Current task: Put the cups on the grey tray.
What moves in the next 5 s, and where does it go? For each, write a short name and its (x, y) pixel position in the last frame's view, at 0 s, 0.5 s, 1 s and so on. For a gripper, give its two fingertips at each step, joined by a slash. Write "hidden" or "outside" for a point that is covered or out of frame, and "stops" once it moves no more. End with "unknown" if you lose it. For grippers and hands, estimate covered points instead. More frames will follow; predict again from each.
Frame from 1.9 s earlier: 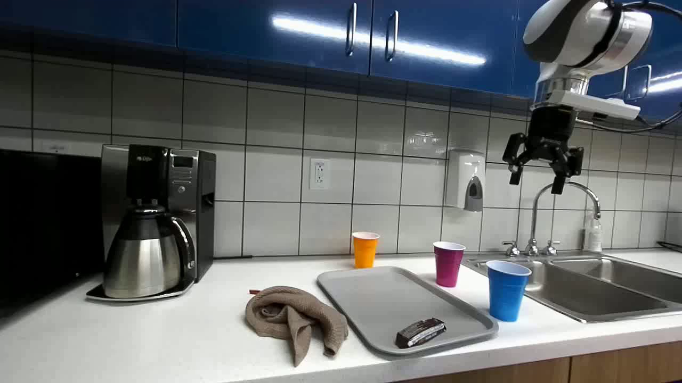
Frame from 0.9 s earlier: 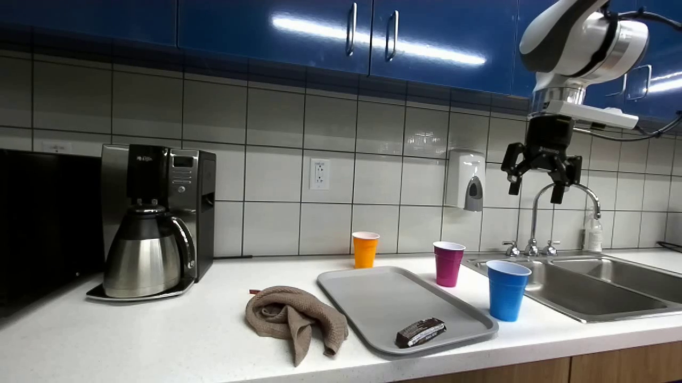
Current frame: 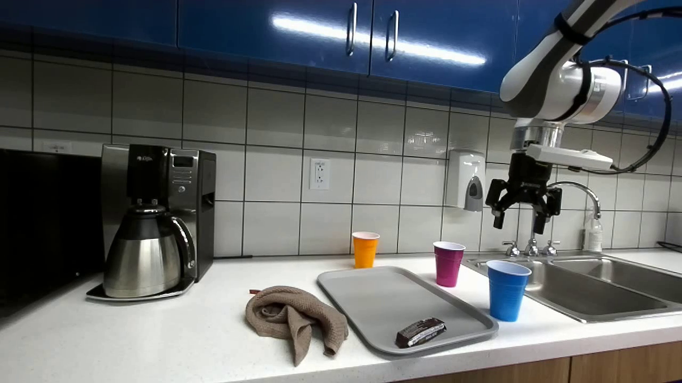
blue plastic cup: (507, 290) (507, 290) (507, 290) (507, 290) (508, 290) (506, 289) (500, 283) (493, 277) (478, 272) (465, 273) (465, 279)
gripper: (536, 233)/(500, 229) (528, 249)/(493, 247) (521, 260)/(486, 259) (518, 269)/(483, 269) (514, 274)/(482, 275) (504, 280)/(491, 280) (498, 279)/(497, 279) (487, 266)/(486, 266) (465, 262)/(464, 263) (450, 261)/(449, 262) (452, 268)/(451, 269)

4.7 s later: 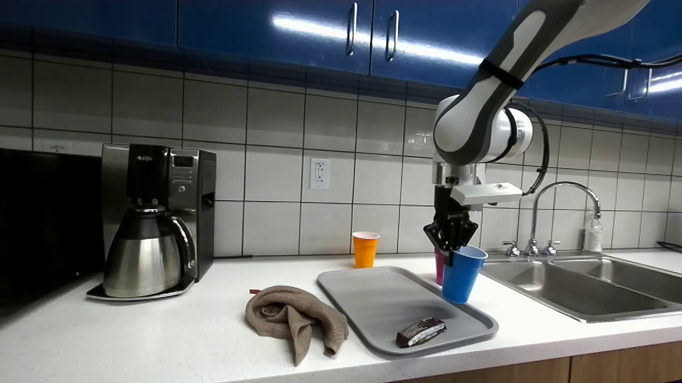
blue plastic cup: (462, 274) (467, 282) (472, 290) stops
gripper: (450, 264)/(449, 265) (455, 271)/(454, 271) (458, 280)/(457, 280) (465, 283)/(455, 286) (474, 275)/(446, 283) (476, 252)/(444, 261) (476, 233)/(444, 238) (474, 231)/(443, 237) (474, 231)/(443, 237) (471, 233)/(440, 238) (465, 239)/(434, 243)

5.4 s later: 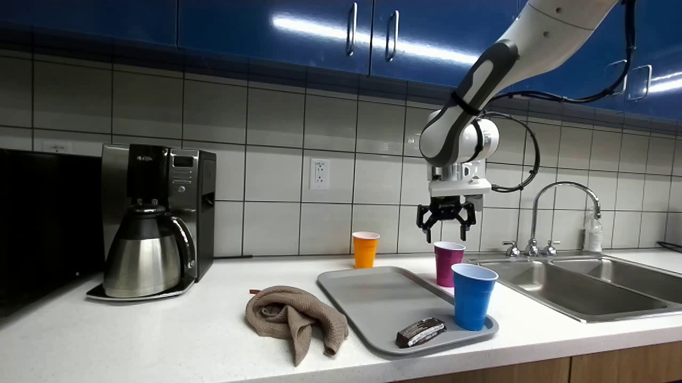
purple plastic cup: (449, 264) (449, 264) (449, 264) (449, 264) (449, 264) (448, 263) (448, 263) (442, 256) (439, 256) (437, 264) (430, 272)
gripper: (462, 240)/(431, 242) (455, 245)/(425, 248) (447, 244)/(418, 246) (447, 248)/(419, 250) (442, 253)/(424, 253) (435, 253)/(433, 253) (436, 252)/(434, 253) (429, 246)/(427, 246) (426, 244)/(425, 244) (423, 254)/(422, 254) (415, 260)/(414, 260)

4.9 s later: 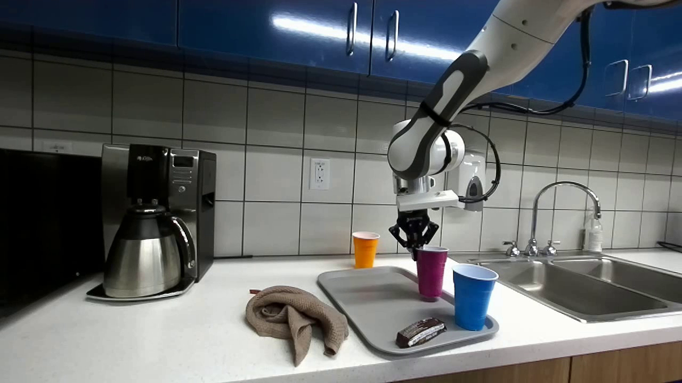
gripper: (416, 260)/(415, 260) (412, 263)/(411, 263) (417, 262)/(404, 264) (426, 252)/(397, 256) (425, 240)/(395, 244) (425, 242)/(395, 246) (417, 240)/(388, 244) (402, 239)/(373, 241) (388, 235)/(361, 237) (381, 235)/(354, 236) (378, 235)/(351, 236)

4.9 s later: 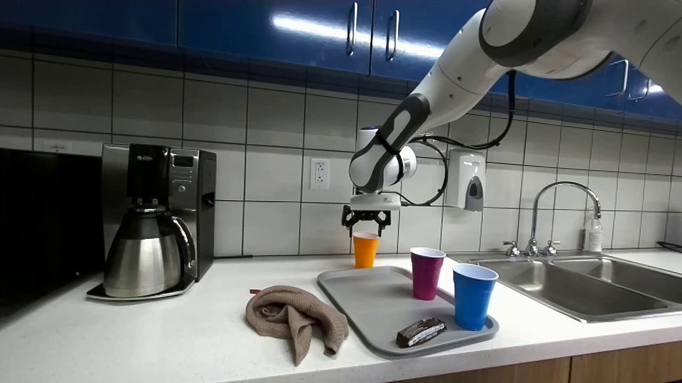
gripper: (378, 235)/(352, 236) (373, 233)/(347, 234) (369, 235)/(344, 236) (369, 240)/(344, 241) (362, 244)/(349, 244) (357, 245)/(356, 245) (360, 242)/(359, 242) (359, 231)/(359, 232) stops

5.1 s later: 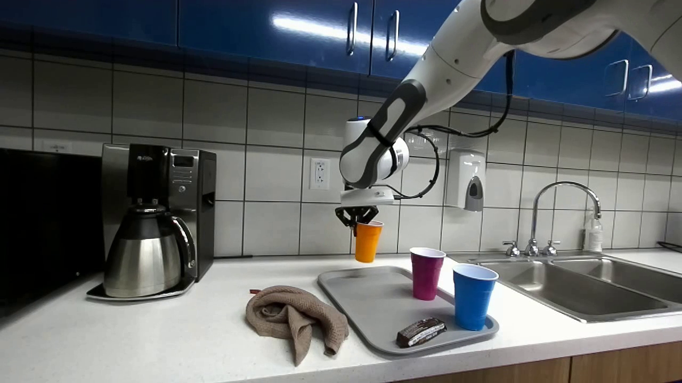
orange plastic cup: (368, 242) (369, 248) (374, 255) (378, 261) stops
gripper: (356, 235)/(355, 235) (357, 241)/(356, 241) (362, 249)/(361, 250) (365, 255)/(364, 255) (368, 258)/(366, 258) (376, 255)/(359, 260) (384, 241)/(358, 248) (395, 229)/(368, 235) (411, 224)/(383, 230) (421, 228)/(389, 234) (441, 228)/(405, 234)

